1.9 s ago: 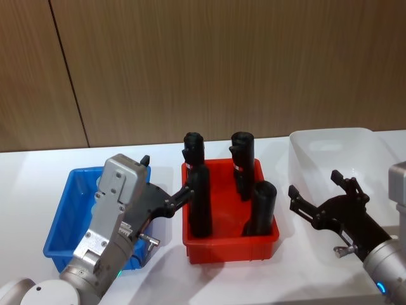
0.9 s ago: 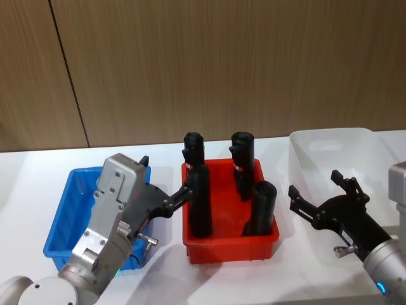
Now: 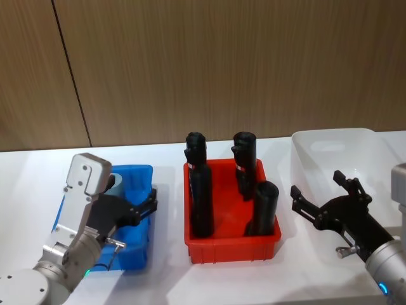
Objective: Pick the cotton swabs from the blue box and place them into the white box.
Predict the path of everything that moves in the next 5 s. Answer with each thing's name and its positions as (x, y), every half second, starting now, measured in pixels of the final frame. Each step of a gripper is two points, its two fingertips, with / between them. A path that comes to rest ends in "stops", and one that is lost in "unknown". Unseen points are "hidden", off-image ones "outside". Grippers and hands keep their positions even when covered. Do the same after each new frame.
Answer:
cotton swab jar with blue lid: hidden (107, 222) (107, 222) (107, 222) (107, 222) (108, 221) (112, 221) (114, 204) (129, 183) (161, 174) (186, 183)
robot's left gripper: (110, 182)/(150, 196) (91, 201)/(130, 209) (78, 210)/(118, 216) (74, 209)/(113, 213) (79, 207)/(116, 211) (88, 210)/(124, 215) (97, 212)/(121, 215) (96, 199)/(121, 203) (117, 168)/(143, 178) (148, 158)/(173, 172) (175, 164)/(198, 181)

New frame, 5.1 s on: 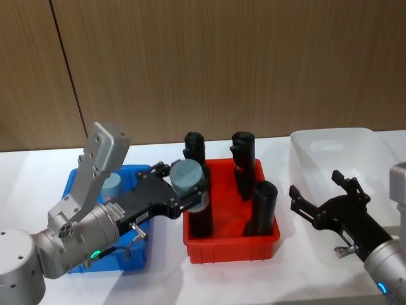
cotton swab jar with blue lid: (190, 186) (193, 202) (195, 204) (198, 203) (202, 202) stops
robot's left gripper: (179, 167)/(201, 184) (186, 185)/(203, 205) (188, 184)/(202, 206) (196, 181)/(209, 204) (199, 180)/(212, 203) stops
robot's right gripper: (292, 188)/(333, 173) (292, 188)/(333, 173) (292, 188)/(332, 173) (291, 188)/(332, 173) (282, 195)/(321, 176) (262, 212)/(296, 185) (234, 232)/(262, 196) (209, 238)/(234, 199) (198, 233)/(222, 193) (191, 233)/(215, 193) (189, 228)/(209, 195)

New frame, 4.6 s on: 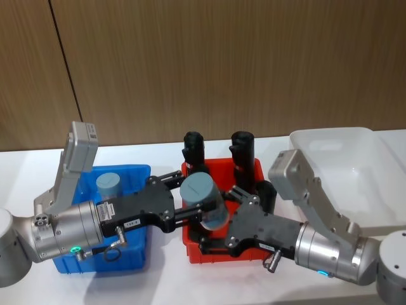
cotton swab jar with blue lid: (204, 201) (203, 200) (202, 200) (203, 197) (218, 192) (258, 177) (299, 161) (325, 177) (347, 201) (367, 210) hidden
robot's left gripper: (199, 180)/(212, 203) (199, 180)/(212, 203) (199, 179)/(212, 202) (196, 175)/(215, 209) (195, 175)/(215, 209) (196, 175)/(215, 209) (196, 175)/(215, 209) (196, 175)/(215, 209) (196, 175)/(215, 209) (195, 175)/(215, 208) (192, 173)/(217, 204)
robot's right gripper: (190, 233)/(214, 193) (190, 226)/(208, 196) (190, 222)/(205, 196) (189, 220)/(205, 194) (204, 213)/(220, 188) (245, 195)/(263, 174) (287, 176)/(306, 159) (317, 168)/(338, 155) (333, 173)/(359, 160) (334, 174)/(366, 159) (321, 178)/(355, 162)

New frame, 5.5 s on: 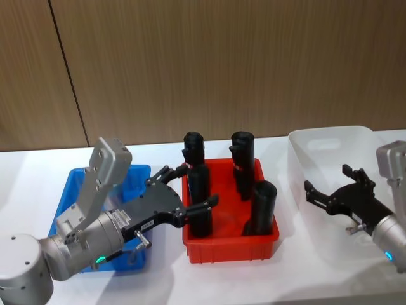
robot's left gripper: (185, 171)/(214, 199) (175, 169)/(209, 194) (163, 166)/(201, 188) (149, 163)/(190, 182) stops
robot's right gripper: (307, 183)/(343, 167) (296, 186)/(335, 171) (292, 188)/(332, 173) (292, 187)/(333, 173) (292, 188)/(333, 173) (288, 191)/(328, 175) (274, 202)/(310, 183) (262, 207)/(295, 188) (249, 208)/(280, 187) (247, 202)/(270, 187) (250, 195)/(263, 187)

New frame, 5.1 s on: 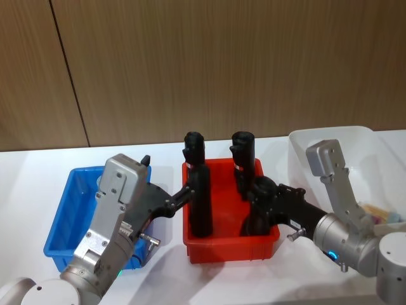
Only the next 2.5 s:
black roll of bags: (260, 208) (284, 179) (308, 149) (332, 133) (342, 152) (339, 177)
robot's right gripper: (249, 193)/(262, 185) (257, 163)/(269, 156) (293, 122)/(306, 116) (329, 108)/(343, 103) (337, 121)/(352, 116) (331, 130)/(362, 119)

